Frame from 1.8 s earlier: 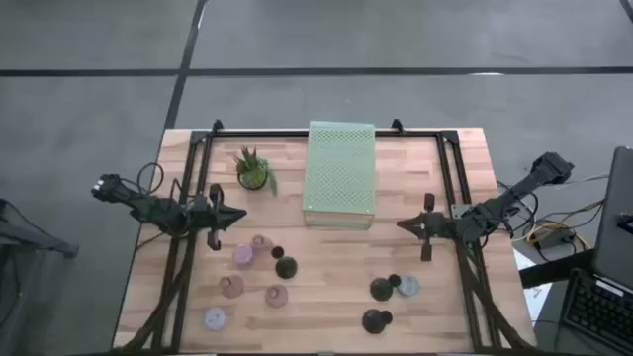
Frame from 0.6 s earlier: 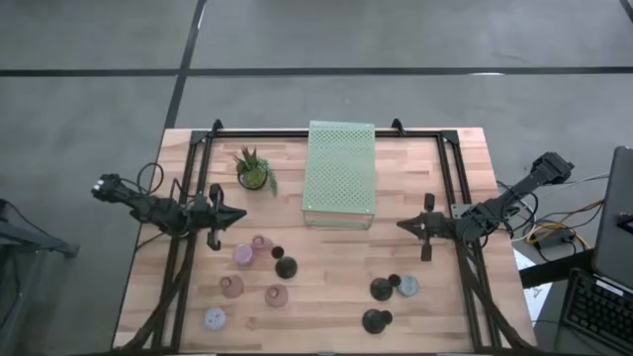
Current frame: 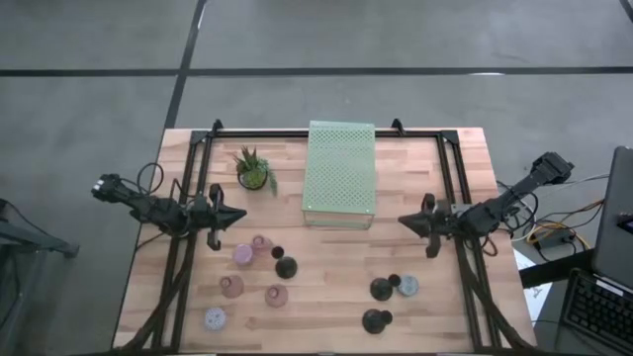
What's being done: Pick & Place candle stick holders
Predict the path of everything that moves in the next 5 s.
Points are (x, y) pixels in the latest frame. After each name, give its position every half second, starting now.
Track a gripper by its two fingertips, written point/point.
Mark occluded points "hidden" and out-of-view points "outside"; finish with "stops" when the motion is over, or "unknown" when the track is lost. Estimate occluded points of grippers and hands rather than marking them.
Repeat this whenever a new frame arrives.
black candlestick holder: (385, 287) (385, 287) (385, 287) (385, 287) (385, 287) (386, 288) (385, 277) (387, 235) (389, 185) (380, 163) (370, 142)
robot's right gripper: (398, 219)/(398, 219) (400, 237)/(400, 237) (404, 262)/(400, 253) (398, 285)/(393, 273) (387, 291)/(383, 280) (385, 287)/(383, 284) (384, 277)/(384, 275) (391, 232)/(391, 231) (397, 175)/(397, 174) (372, 141)/(373, 140) (365, 114)/(366, 113)

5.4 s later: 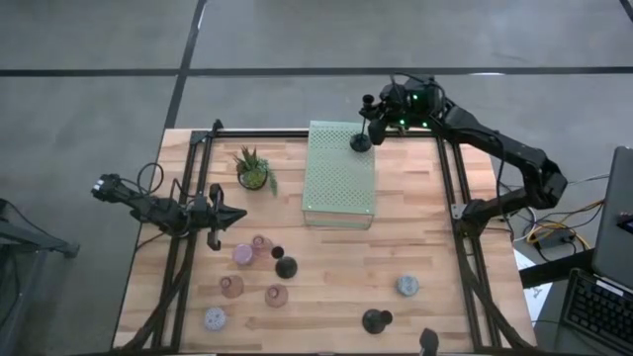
robot's right gripper: (360, 113)/(360, 112) (363, 112)/(364, 111) (363, 112)/(363, 111) (362, 112)/(363, 111) (361, 109)/(362, 108) (363, 110)/(363, 110) (362, 113)/(364, 110) (365, 121)/(370, 113) (384, 145)/(390, 134) (400, 212)/(398, 200) (405, 267)/(396, 255)

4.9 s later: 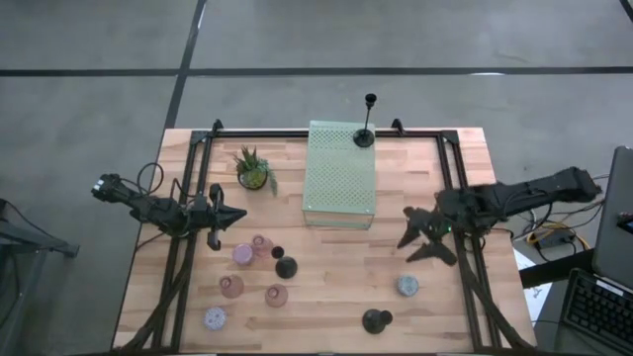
black candlestick holder: (377, 320) (377, 320) (377, 320) (377, 320) (380, 322) (381, 315) (375, 273) (373, 191) (368, 168) (364, 145) (365, 144)
robot's right gripper: (406, 261)/(398, 249) (398, 289)/(390, 276) (387, 315)/(379, 302) (380, 329)/(372, 317) (379, 328)/(375, 322) (376, 321)/(376, 320) (376, 273)/(376, 272) (375, 182)/(375, 182) (366, 143)/(366, 142) (362, 135)/(362, 135) (361, 134)/(362, 133)

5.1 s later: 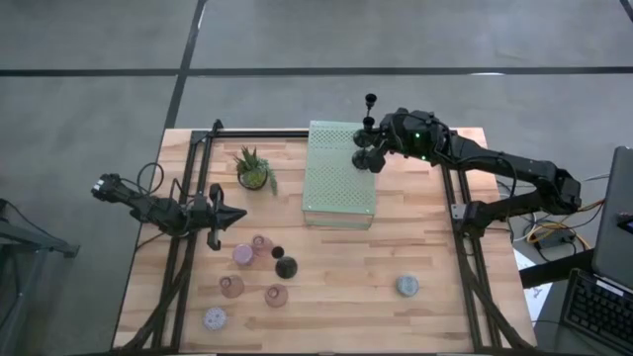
robot's right gripper: (361, 134)/(362, 134) (362, 135)/(364, 134) (361, 138)/(365, 133) (368, 149)/(376, 138) (372, 173)/(378, 161) (362, 225)/(361, 209) (327, 256)/(325, 240) (299, 261)/(298, 246) (282, 263)/(282, 248) (276, 262)/(276, 251) (276, 258)/(276, 258)

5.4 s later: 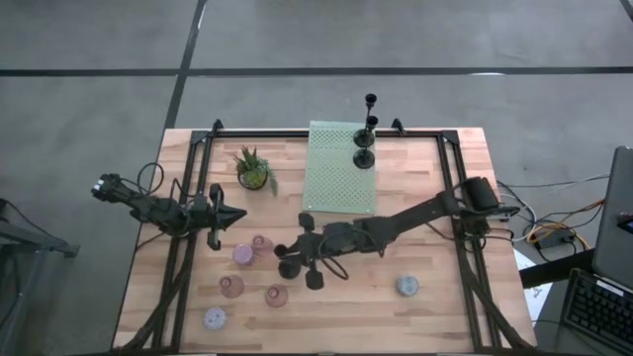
black candlestick holder: (287, 262) (317, 233) (346, 205) (357, 189) (362, 177) (366, 170) stops
robot's right gripper: (279, 255)/(279, 255) (304, 252)/(304, 252) (346, 201)/(346, 201) (369, 164)/(369, 163) (366, 158)/(366, 158) (366, 159)/(367, 157) (365, 161)/(367, 158) (374, 173)/(380, 164) (380, 209)/(382, 201) (386, 226)/(386, 226) (396, 225)/(396, 225)

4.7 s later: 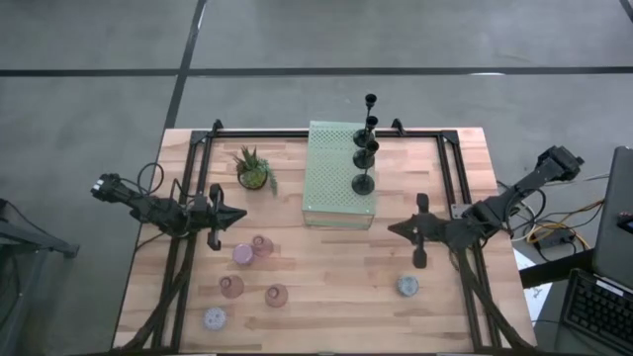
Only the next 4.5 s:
robot's left gripper: (247, 214)/(247, 214) (247, 214)/(247, 214) (247, 214)/(247, 214) (247, 214)/(247, 214) (247, 214)/(247, 214) (247, 214)/(247, 214) (241, 206)/(241, 207) (243, 204)/(243, 206) (262, 223)/(259, 237) (272, 262)/(270, 281)
robot's right gripper: (388, 228)/(388, 228) (403, 221)/(403, 221) (408, 218)/(408, 218) stops

